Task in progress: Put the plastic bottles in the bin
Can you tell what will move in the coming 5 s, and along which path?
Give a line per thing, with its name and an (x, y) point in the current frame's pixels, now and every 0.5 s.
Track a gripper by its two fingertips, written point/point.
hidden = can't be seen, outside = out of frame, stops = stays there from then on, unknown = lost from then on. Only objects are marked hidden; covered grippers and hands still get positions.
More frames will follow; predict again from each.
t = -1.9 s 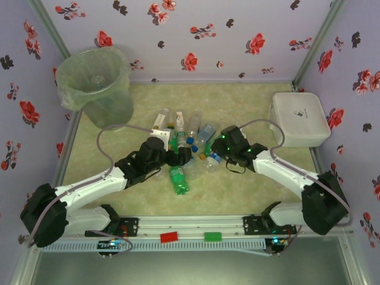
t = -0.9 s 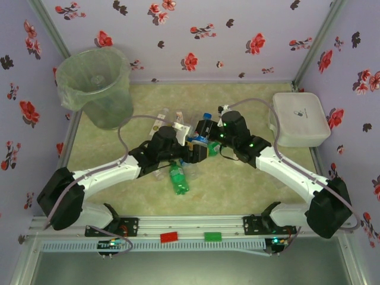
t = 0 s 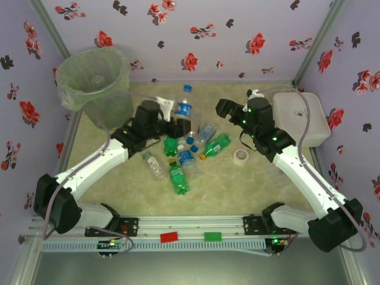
clear bottle with blue label and blue cap: (183, 110) (119, 45) (94, 57) (94, 81) (107, 103) stops
green bottle with yellow cap: (216, 146) (216, 146) (216, 146) (216, 146) (216, 146) (216, 146) (216, 146) (216, 146) (218, 145) (215, 138) (212, 134)
robot's left gripper: (181, 121)/(191, 123) (116, 61)/(130, 61) (82, 77)/(95, 73) (78, 76)/(100, 68) (100, 84)/(122, 77) (143, 127)/(162, 124) (164, 145)/(184, 146) (168, 142)/(187, 143) (166, 141)/(186, 142) (179, 141)/(196, 143) (195, 144)/(207, 147)
robot's right gripper: (221, 103)/(240, 110) (225, 117)/(244, 126) (222, 127)/(239, 136) (218, 128)/(236, 136) (208, 135)/(226, 143) (211, 136)/(225, 147) (213, 137)/(223, 146) (215, 139)/(225, 148) (216, 139)/(224, 147) (211, 127)/(219, 133) (204, 126)/(212, 131)

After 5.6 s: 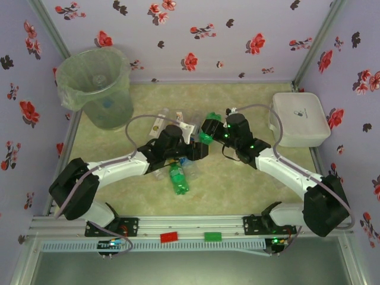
green bottle with yellow cap: (208, 130) (198, 121) (182, 105) (114, 57) (83, 58) (93, 68) hidden hidden hidden hidden hidden
robot's left gripper: (203, 146)/(210, 148) (203, 146)/(208, 148) (184, 128)/(189, 130) (116, 70)/(123, 70) (86, 77)/(93, 75) (90, 77)/(100, 73) (84, 79)/(106, 70) (124, 93)/(145, 89) (154, 128)/(173, 128) (152, 137)/(170, 135) (151, 142)/(169, 139)
robot's right gripper: (204, 124)/(213, 128) (202, 121)/(218, 127) (211, 116)/(230, 122) (213, 121)/(232, 127) (217, 121)/(237, 125) (216, 123)/(238, 125) (211, 126)/(232, 127) (209, 124)/(228, 127) (201, 128)/(219, 134) (198, 128)/(215, 136) (200, 132)/(214, 139)

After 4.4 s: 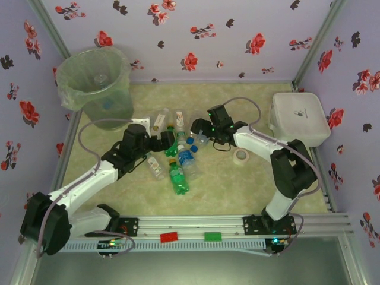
clear bottle with pale blue label: (204, 136) (205, 136) (207, 136) (208, 135) (210, 129) (213, 123) (207, 119) (207, 117) (202, 115) (159, 78) (96, 43)
robot's left gripper: (153, 136)/(172, 134) (151, 142)/(169, 139) (152, 143)/(170, 141) (156, 139)/(174, 137) (159, 136)/(177, 135) (172, 131)/(188, 133) (197, 133)/(210, 137) (207, 136)/(211, 137) (203, 134)/(206, 134) (167, 102)/(172, 103) (98, 59)/(105, 58)
robot's right gripper: (196, 128)/(213, 136) (200, 133)/(214, 140) (201, 133)/(215, 141) (206, 133)/(213, 137) (207, 125)/(216, 129) (208, 116)/(217, 120) (203, 114)/(211, 117) (202, 112)/(210, 114) (203, 110)/(221, 116) (212, 114)/(231, 119) (208, 124)/(226, 129)

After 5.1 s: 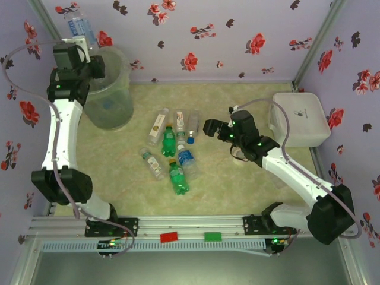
clear bottle with pale blue label: (83, 37) (91, 62) (97, 74) (101, 83) stops
clear bottle with red and blue label: (193, 126) (193, 126) (193, 126) (193, 126) (193, 126) (193, 126) (194, 126) (196, 126) (200, 125) (205, 118) (204, 119)
robot's left gripper: (92, 61)/(98, 60) (95, 80)/(100, 79) (88, 82)/(107, 77) (84, 75)/(107, 68) (133, 116)/(149, 111) (155, 146)/(171, 142) (147, 148)/(163, 142) (144, 146)/(161, 141) (151, 145)/(168, 141) (184, 139)/(199, 141) (198, 138)/(209, 141)
robot's right gripper: (208, 124)/(226, 129) (208, 124)/(226, 129) (209, 124)/(227, 128) (207, 125)/(226, 130) (199, 127)/(216, 132) (188, 120)/(205, 123) (187, 121)/(201, 123) (190, 121)/(200, 123) (194, 118)/(202, 121) (201, 108)/(208, 111) (200, 109)/(206, 112)

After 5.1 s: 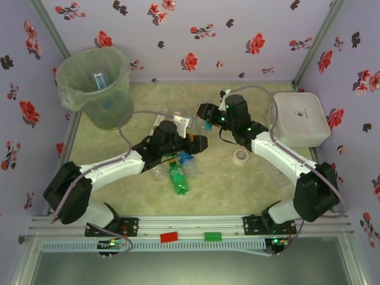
clear bottle with red and blue label: (204, 119) (205, 119) (199, 115) (163, 90) (105, 45) (104, 58) (103, 71) (102, 78) hidden (106, 84) (106, 84)
robot's left gripper: (199, 138)/(209, 140) (205, 137)/(209, 137) (202, 136)/(207, 137) (166, 105)/(172, 106) (97, 63)/(104, 62) (92, 77)/(99, 76) (91, 82)/(102, 80) (80, 76)/(104, 71) (121, 66)/(145, 67) (145, 125)/(164, 122) (144, 147)/(161, 141)
robot's right gripper: (199, 109)/(206, 112) (201, 109)/(208, 112) (201, 105)/(217, 112) (210, 108)/(228, 114) (209, 121)/(226, 127) (210, 123)/(227, 129) (214, 123)/(231, 129) (217, 123)/(235, 129) (214, 127)/(233, 133) (206, 134)/(225, 139) (190, 133)/(209, 136)

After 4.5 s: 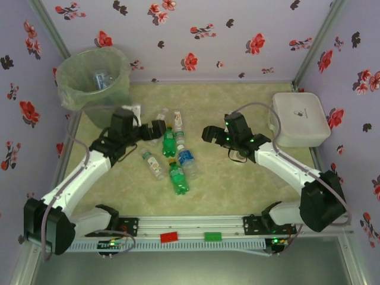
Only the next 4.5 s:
clear bottle with white label and green neck band: (179, 126) (179, 126) (179, 126) (181, 125) (184, 123) (187, 122) (193, 126) (196, 125) (193, 123) (157, 83)
robot's left gripper: (145, 126)/(164, 123) (143, 147)/(161, 141) (141, 146)/(159, 140) (141, 149)/(159, 143) (143, 150)/(161, 145) (158, 149)/(175, 147) (182, 145)/(199, 147) (195, 139)/(204, 140) (195, 136)/(201, 136) (161, 105)/(169, 105)
robot's right gripper: (206, 134)/(224, 139) (190, 133)/(209, 135) (173, 128)/(191, 126) (172, 122)/(186, 120) (173, 119)/(183, 118) (181, 113)/(191, 114) (190, 118)/(199, 120) (192, 114)/(201, 117) (192, 111)/(209, 117) (208, 112)/(227, 117)

